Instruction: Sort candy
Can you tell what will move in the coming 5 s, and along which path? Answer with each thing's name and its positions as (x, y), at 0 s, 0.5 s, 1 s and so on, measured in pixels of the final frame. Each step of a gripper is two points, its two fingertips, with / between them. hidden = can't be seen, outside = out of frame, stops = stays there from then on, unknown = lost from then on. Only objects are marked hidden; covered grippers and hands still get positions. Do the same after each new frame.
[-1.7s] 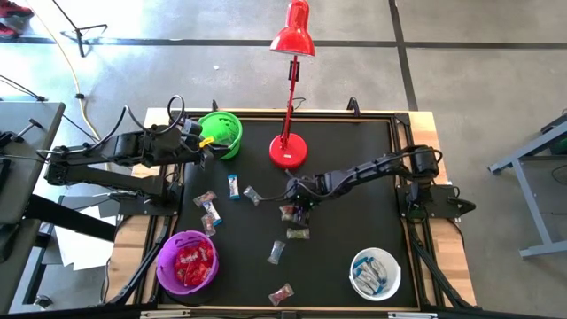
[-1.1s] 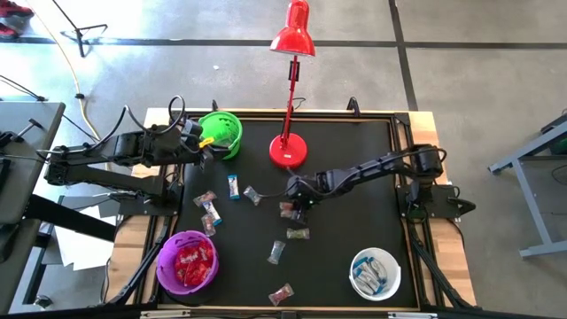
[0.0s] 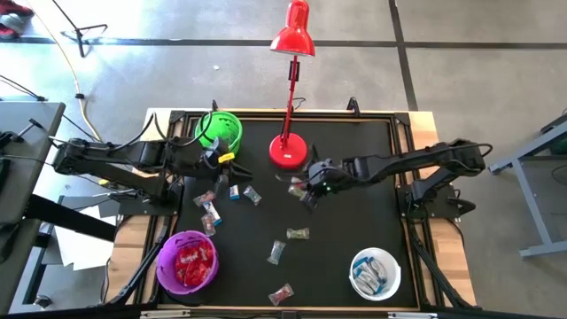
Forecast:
red candy in clear wrapper: (298, 184) (293, 203) (289, 211) (288, 210) (288, 210) (288, 210) (289, 209) (291, 209) (291, 209) (291, 208) (291, 201)
green candy in clear wrapper: (297, 191) (294, 210) (292, 217) stops
right gripper: (296, 190)/(297, 184) (293, 209)/(293, 203) (292, 216)/(291, 209) (292, 217)/(291, 208) (292, 217)/(291, 207) (293, 216)/(291, 207) (294, 214)/(291, 205) (295, 214)/(292, 205) (295, 213)/(292, 206) (294, 211)/(292, 206) (293, 204)/(292, 200)

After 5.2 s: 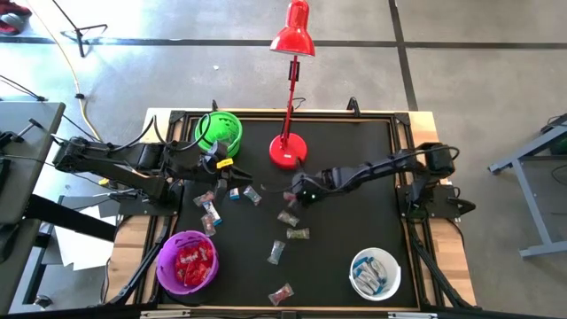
red candy in clear wrapper: (291, 198) (276, 162) (269, 148) (269, 151) (268, 155) (268, 156) (267, 156) (267, 158) (266, 159) (219, 128) (206, 114)
left gripper: (237, 187)/(253, 178) (254, 166)/(254, 160) (258, 163)/(257, 152) (265, 165)/(262, 150) (270, 165)/(267, 148) (270, 165)/(268, 148) (271, 164)/(267, 152) (269, 162)/(267, 158) (268, 162)/(266, 158) (218, 131)/(217, 127) (206, 119)/(204, 115)
right gripper: (292, 200)/(291, 196) (279, 168)/(279, 163) (273, 159)/(274, 155) (271, 163)/(273, 158) (269, 167)/(271, 163) (269, 167)/(271, 163) (269, 167)/(271, 162) (269, 167)/(271, 163) (271, 171)/(276, 159) (287, 165)/(289, 155) (285, 157)/(291, 149)

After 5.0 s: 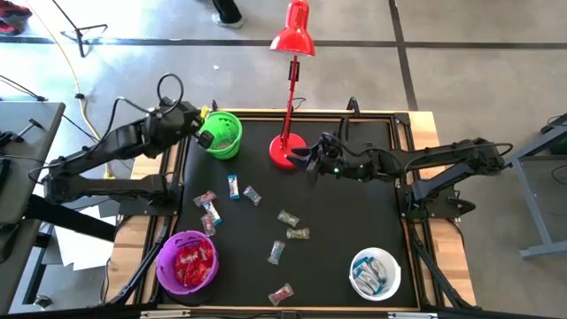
green candy in clear wrapper: (288, 218) (288, 218) (288, 218) (288, 218) (288, 218) (288, 218) (288, 218) (288, 218) (288, 218) (288, 218) (287, 201)
green candy in clear wrapper: (298, 234) (298, 234) (298, 234) (298, 234) (298, 234) (298, 234) (297, 234) (296, 235) (296, 235) (295, 234) (291, 209)
left gripper: (206, 119)/(204, 115) (214, 121)/(212, 117) (224, 131)/(216, 122) (234, 142)/(220, 127) (242, 147)/(234, 136) (247, 155)/(244, 149) (250, 162)/(248, 157) (251, 168)/(250, 163) stops
right gripper: (285, 157)/(291, 149) (287, 160)/(292, 154) (296, 177)/(302, 169) (306, 193)/(311, 185) (304, 216)/(304, 207) (302, 232)/(300, 220) (298, 237)/(295, 223) (295, 237)/(292, 224) (295, 237)/(292, 224) (293, 233)/(291, 226) (291, 209)/(289, 204)

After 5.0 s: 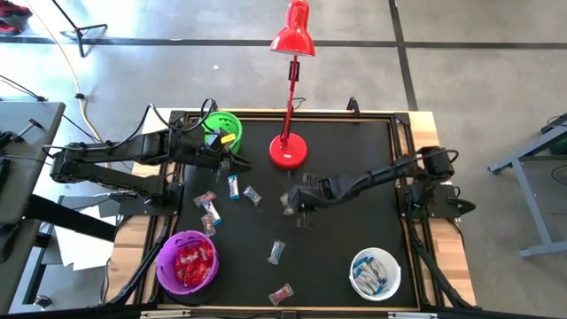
green candy in clear wrapper: (291, 209) (278, 183) (265, 157) (258, 141) (260, 142) (261, 143) (263, 140) (263, 142) stops
left gripper: (252, 168)/(251, 164) (250, 161)/(250, 154) (249, 153)/(250, 143) (250, 148)/(251, 137) (253, 146)/(254, 137) (257, 144)/(257, 136) (262, 145)/(261, 138) (264, 146)/(262, 139) (264, 146)/(262, 141) (263, 147)/(262, 143) (262, 148)/(261, 145)
right gripper: (291, 209)/(289, 204) (280, 187)/(280, 182) (269, 166)/(270, 161) (263, 152)/(265, 148) (264, 152)/(265, 148) (264, 152)/(266, 148) (266, 151)/(267, 146) (264, 152)/(267, 148) (263, 153)/(266, 149) (263, 154)/(267, 149) (264, 158)/(275, 148)

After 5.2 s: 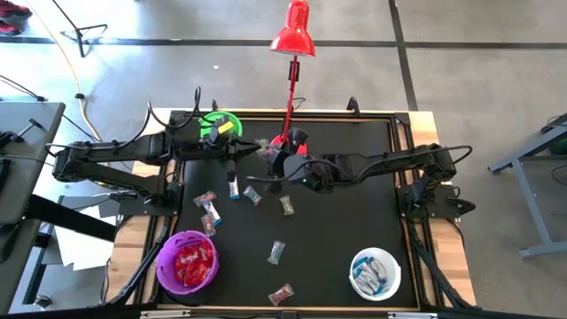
green candy in clear wrapper: (287, 205) (287, 205) (287, 205) (287, 205) (288, 205) (287, 205) (286, 205) hidden hidden hidden (269, 178)
green candy in clear wrapper: (262, 146) (218, 128) hidden hidden hidden hidden hidden hidden hidden hidden hidden
left gripper: (261, 148)/(260, 145) (219, 132)/(217, 128) (206, 122)/(204, 118) (221, 130)/(218, 117) (233, 145)/(229, 122) (241, 150)/(238, 137) (248, 154)/(246, 149) stops
right gripper: (264, 159)/(280, 146) (274, 168)/(290, 151) (277, 173)/(292, 153) (280, 180)/(292, 163) (285, 192)/(293, 179) (284, 202)/(293, 189) (283, 209)/(292, 197) (280, 209)/(288, 200) (279, 207)/(283, 202) (278, 202)/(280, 198) (272, 186)/(274, 181)

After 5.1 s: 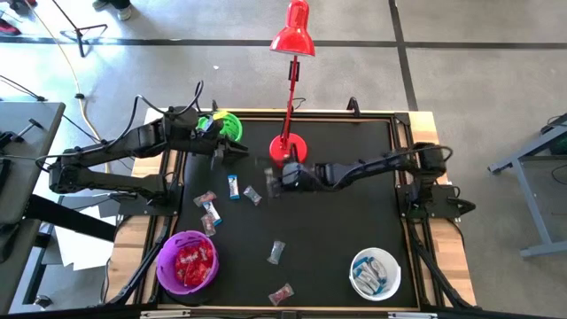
green candy in clear wrapper: (269, 178) (268, 143) (266, 133) (264, 133) (264, 135) (264, 135) (265, 136) (258, 132) (232, 120) hidden hidden
left gripper: (249, 153)/(248, 148) (251, 147)/(253, 138) (258, 146)/(258, 132) (263, 140)/(263, 125) (264, 138)/(266, 124) (266, 139)/(267, 129) (268, 139)/(268, 135) (262, 136)/(261, 132) (234, 123)/(232, 120) (216, 121)/(214, 113) (220, 127)/(216, 114)
right gripper: (271, 183)/(273, 179) (268, 149)/(270, 145) (266, 139)/(268, 136) (264, 139)/(266, 137) (264, 141)/(266, 138) (265, 142)/(267, 138) (267, 143)/(270, 138) (268, 146)/(272, 138) (267, 151)/(274, 143) (272, 156)/(280, 148) (277, 160)/(285, 152)

